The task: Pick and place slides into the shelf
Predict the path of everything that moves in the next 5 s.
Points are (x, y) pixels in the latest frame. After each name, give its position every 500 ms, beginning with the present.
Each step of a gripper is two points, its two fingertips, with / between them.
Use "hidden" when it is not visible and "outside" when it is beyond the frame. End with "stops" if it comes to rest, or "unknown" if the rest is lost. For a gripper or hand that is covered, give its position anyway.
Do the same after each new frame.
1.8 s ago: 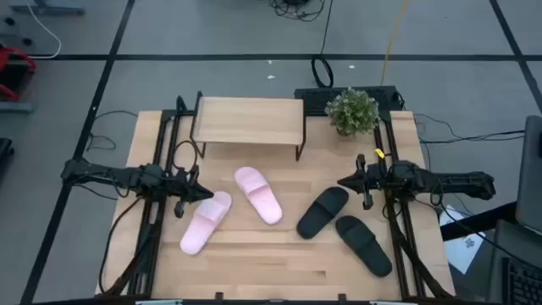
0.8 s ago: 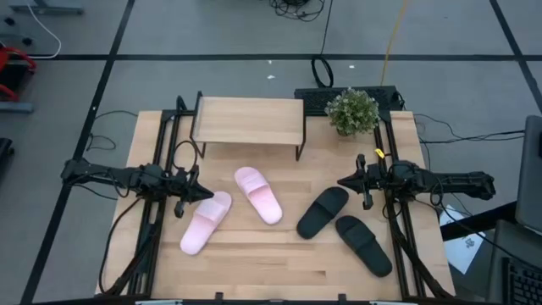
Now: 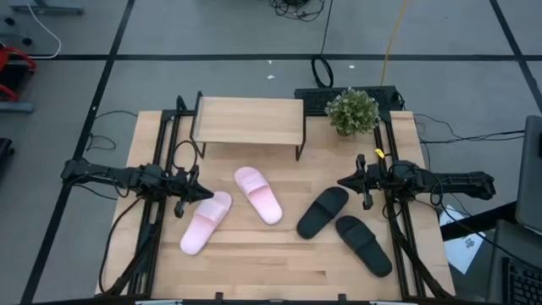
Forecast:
robot's left gripper: (213, 197)/(213, 198) (213, 197)/(213, 198) (212, 185)/(211, 186) (212, 192)/(211, 193) (209, 201)/(209, 202) (212, 214)/(212, 215) (206, 222)/(206, 223) (205, 219)/(205, 220) (201, 223)/(202, 225) (197, 222)/(198, 224) (195, 221)/(195, 222)
robot's right gripper: (336, 184)/(336, 184) (336, 184)/(336, 184) (347, 173)/(347, 173) (358, 175)/(358, 175) (362, 192)/(362, 192) (360, 198)/(360, 198) (354, 194)/(354, 194) (350, 192)/(350, 192) stops

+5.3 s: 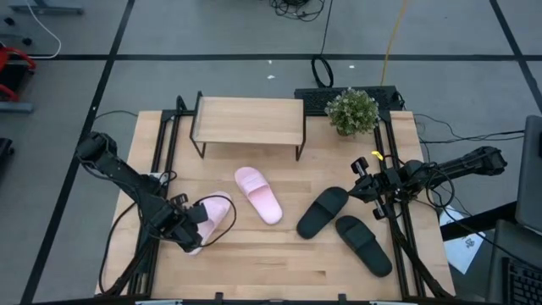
pink slide sandal: (206, 223) (206, 223) (206, 223) (206, 223) (206, 223) (206, 223) (206, 223) (207, 221) (208, 218) (211, 184) (215, 130)
robot's left gripper: (195, 221)/(196, 225) (192, 224)/(195, 234) (196, 217)/(199, 227) (199, 206)/(202, 217) (202, 206)/(205, 216) (203, 212)/(205, 222) (205, 208)/(207, 219) (205, 205)/(207, 215) (209, 203)/(210, 204) (205, 191)/(205, 191) (213, 116)/(213, 116)
robot's right gripper: (349, 193)/(349, 193) (349, 193)/(349, 193) (349, 193)/(349, 193) (349, 193)/(349, 193) (346, 194)/(346, 194) (345, 191)/(345, 191) (343, 186)/(343, 186) (343, 186)/(343, 186) (343, 186)/(343, 186) (344, 186)/(344, 186) (346, 181)/(346, 181)

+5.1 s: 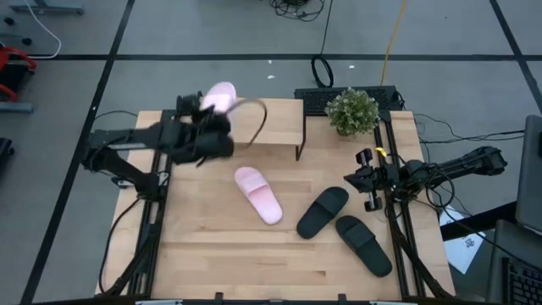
robot's left gripper: (215, 107)/(215, 107) (217, 97)/(217, 97) (214, 101)/(214, 101) (214, 98)/(214, 98) (213, 101)/(213, 101) (209, 102)/(209, 102) (208, 102)/(208, 102) (207, 103)/(208, 105) (208, 101)/(211, 110) (206, 100)/(212, 111) (234, 151)/(237, 164)
robot's right gripper: (345, 176)/(345, 176) (344, 173)/(344, 173) (346, 171)/(346, 171) (346, 171)/(346, 171) (348, 170)/(348, 170) (348, 170)/(348, 170) (348, 170)/(348, 170) (348, 170)/(348, 170) (348, 170)/(348, 170) (348, 170)/(348, 170) (362, 185)/(362, 185)

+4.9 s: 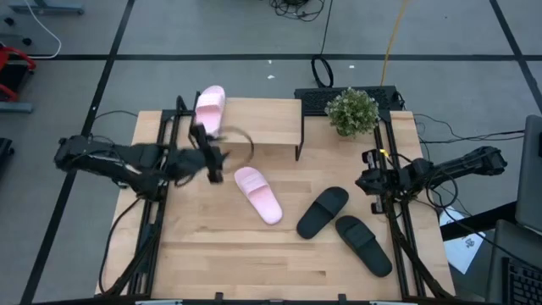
pink slide sandal: (258, 195) (258, 195) (258, 195) (258, 195) (258, 195) (258, 195) (258, 195) (258, 195) (256, 196) (253, 198) (256, 212)
robot's left gripper: (228, 139)/(232, 152) (252, 179)/(255, 192) (259, 186)/(264, 197) (256, 186)/(261, 196) (255, 190)/(261, 200) (256, 185)/(261, 195) (254, 180)/(260, 190) (247, 181)/(253, 191) (244, 180)/(250, 187) (247, 185)/(247, 185) (253, 198)/(253, 198)
robot's right gripper: (358, 183)/(358, 183) (357, 189)/(357, 189) (354, 190)/(354, 190) (350, 192)/(350, 192) stops

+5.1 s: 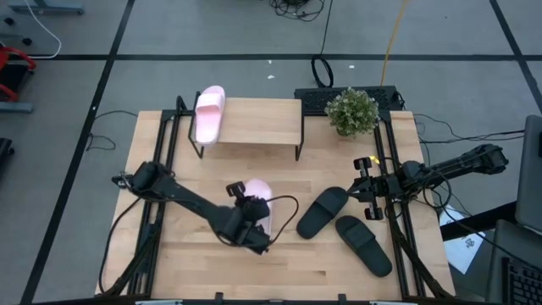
pink slide sandal: (257, 215) (251, 177) (245, 140) (238, 114) (236, 112) (238, 113) stops
robot's left gripper: (253, 196)/(253, 196) (251, 144)/(251, 144) (224, 99)/(224, 99) (234, 96)/(234, 96) (231, 97)/(231, 97) (234, 95)/(234, 95) (233, 99)/(233, 99) (232, 100)/(232, 100) stops
robot's right gripper: (347, 193)/(347, 193) (348, 193)/(348, 193) (348, 190)/(348, 190) (347, 189)/(347, 189) (345, 184)/(345, 184) stops

